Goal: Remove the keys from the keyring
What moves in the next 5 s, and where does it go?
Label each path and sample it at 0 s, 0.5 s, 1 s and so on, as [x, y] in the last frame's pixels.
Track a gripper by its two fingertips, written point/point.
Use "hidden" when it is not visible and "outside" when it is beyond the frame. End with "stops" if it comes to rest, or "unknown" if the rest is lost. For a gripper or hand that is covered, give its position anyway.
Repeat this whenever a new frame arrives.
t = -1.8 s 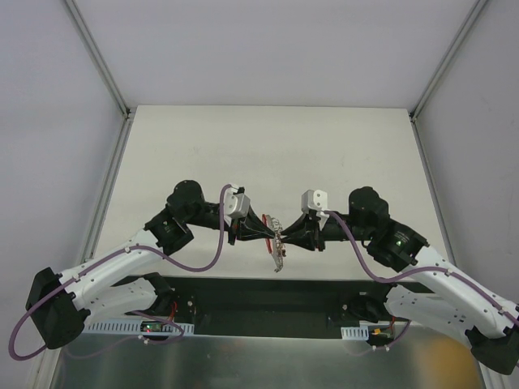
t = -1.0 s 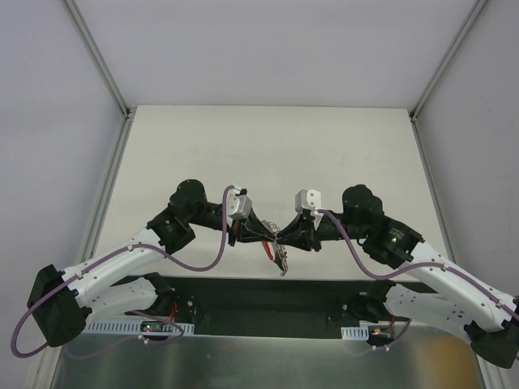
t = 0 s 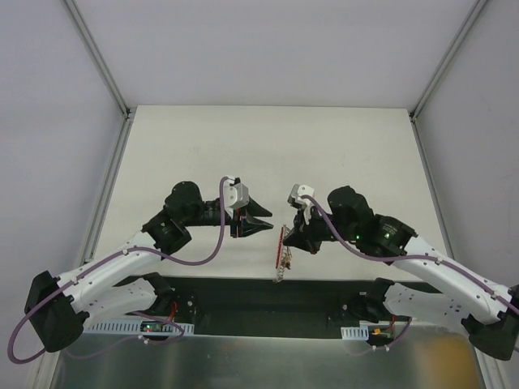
red-handled metal keyring with tagged keys: [283, 253] [286, 243] [289, 231] [286, 221] [286, 213] [289, 211] stops
robot's left gripper: [273, 215]/[274, 225] [258, 212]/[263, 225] [272, 230]/[275, 244] [283, 216]/[289, 230] [289, 209]/[294, 222] [290, 209]/[291, 212] [289, 210]/[289, 211] [286, 212]/[287, 213] [285, 218]/[288, 227] [292, 219]/[295, 230] [296, 216]/[300, 226]
robot's right gripper: [283, 241]/[283, 241] [293, 228]/[293, 228] [300, 213]/[300, 213] [289, 203]/[289, 204] [287, 203]/[287, 204] [288, 202]/[288, 202] [290, 198]/[290, 198] [289, 202]/[289, 202] [291, 206]/[291, 206] stops

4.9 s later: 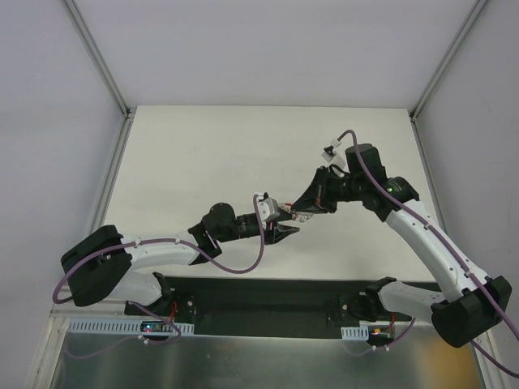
red-handled metal keyring with tagged keys: [292, 211] [292, 208] [287, 212] [287, 220] [288, 227] [281, 234] [275, 238] [275, 239] [274, 238] [273, 236] [274, 227]
robot's left gripper: [296, 216]/[300, 227] [297, 212]/[298, 218] [293, 216]/[293, 217] [291, 220]/[291, 221] [281, 228]/[282, 237] [275, 221]/[276, 234] [273, 224]/[271, 236] [280, 229]/[277, 238] [284, 236]/[281, 242] [285, 235]/[284, 236] [285, 216]/[285, 216]
robot's right gripper: [292, 208]/[292, 208] [292, 209]/[293, 209] [293, 214]/[293, 214] [295, 223]/[295, 223] [293, 225]/[293, 225] [290, 230]/[290, 230] [285, 238]/[285, 238] [284, 238]/[284, 238] [283, 238]/[283, 238] [282, 236]/[283, 234] [294, 213]/[302, 198]

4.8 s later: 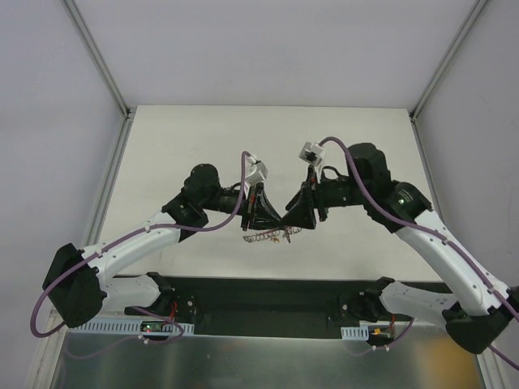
red-handled metal keyring with tagged keys: [272, 235] [274, 221] [274, 212] [271, 213] [269, 212] [268, 211] [268, 213] [267, 215] stops
robot's left gripper: [286, 225]/[286, 225] [284, 206]/[284, 207] [282, 199]/[282, 199] [279, 198]/[279, 199] [276, 196]/[276, 196] [275, 196]/[275, 196] [274, 199]/[274, 200] [273, 200]/[273, 200] [274, 206]/[274, 206] [274, 209]/[274, 209] [272, 210]/[272, 211]
robot's right gripper: [281, 221]/[286, 207] [298, 215]/[306, 202] [285, 222]/[292, 207] [280, 208]/[280, 207] [273, 216]/[277, 209] [280, 222]/[283, 214] [274, 215]/[276, 208] [274, 212]/[277, 204] [278, 207]/[283, 199] stops

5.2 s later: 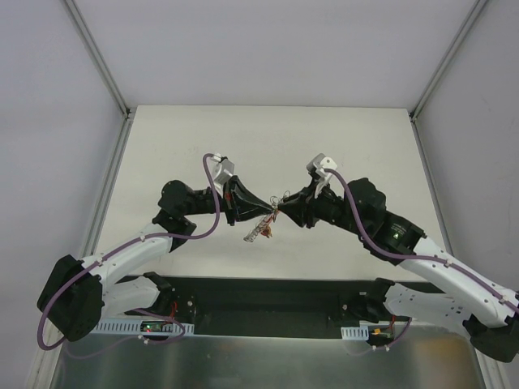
red-handled metal keyring with tagged keys: [267, 219] [267, 222] [265, 223] [264, 221] [265, 221] [266, 221] [267, 221] [272, 224] [286, 232] [299, 240] [298, 243]
robot's left gripper: [272, 210]/[272, 211] [273, 214]/[273, 214] [272, 214]/[272, 214] [270, 211]/[271, 212] [271, 211]/[271, 212] [271, 212]/[271, 213] [273, 212]/[273, 213] [273, 214]/[273, 215] [271, 213]/[272, 227] [256, 216]/[261, 229] [253, 222]/[259, 235]
robot's right gripper: [279, 204]/[284, 199] [285, 215]/[290, 205] [273, 226]/[275, 215] [272, 225]/[275, 215] [273, 222]/[276, 213] [272, 222]/[276, 212] [271, 220]/[276, 210] [274, 214]/[274, 213] [285, 217]/[285, 217] [301, 228]/[301, 228] [303, 232]/[303, 232]

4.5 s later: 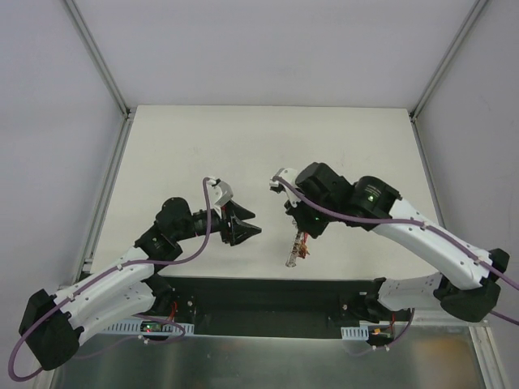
red-handled metal keyring with tagged keys: [299, 240] [298, 242] [296, 243] [290, 238] [286, 236] [289, 227] [288, 225] [285, 232] [294, 260] stops
robot's left gripper: [256, 215]/[261, 228] [254, 222]/[260, 236] [257, 224]/[263, 237] [270, 226]/[277, 244] [275, 226]/[282, 243] [282, 227]/[284, 232] [280, 227]/[281, 228] [272, 216]/[277, 223] [267, 222]/[271, 233] [247, 213]/[260, 225] [245, 219]/[255, 230]
robot's right gripper: [301, 227]/[301, 227] [302, 233]/[302, 233] [296, 231]/[296, 231] [287, 224]/[288, 224] [287, 223]/[287, 223] [290, 222]/[290, 222] [291, 224]/[291, 224] [294, 227]/[295, 227] [293, 227]/[294, 227] [292, 248]/[298, 245] [291, 245]/[301, 241]

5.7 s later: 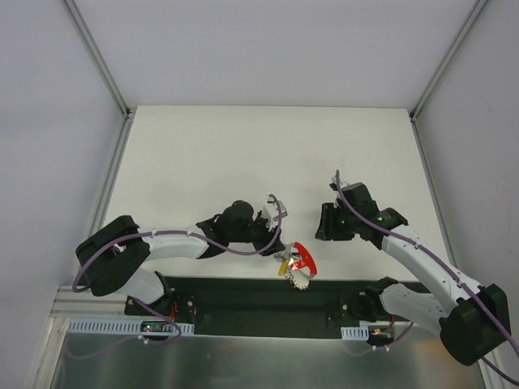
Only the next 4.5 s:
red-handled metal keyring with tagged keys: [295, 263] [295, 263] [297, 262] [301, 259] [288, 247] [276, 248] [277, 250] [275, 247] [274, 245] [272, 243]
robot's left gripper: [282, 239]/[286, 247] [279, 243]/[283, 250] [277, 250]/[280, 256] [281, 251]/[282, 252] [280, 230]/[281, 230] [273, 228]/[273, 229] [276, 232]/[276, 233] [275, 229]/[275, 230] [275, 228]/[275, 229] [275, 224]/[275, 225]
robot's right gripper: [316, 236]/[326, 235] [319, 233]/[327, 233] [321, 232]/[329, 232] [315, 230]/[322, 230] [302, 215]/[311, 208] [297, 243]/[301, 227] [285, 249]/[289, 233] [279, 255]/[281, 240] [274, 250]/[278, 234] [271, 246]/[272, 243]

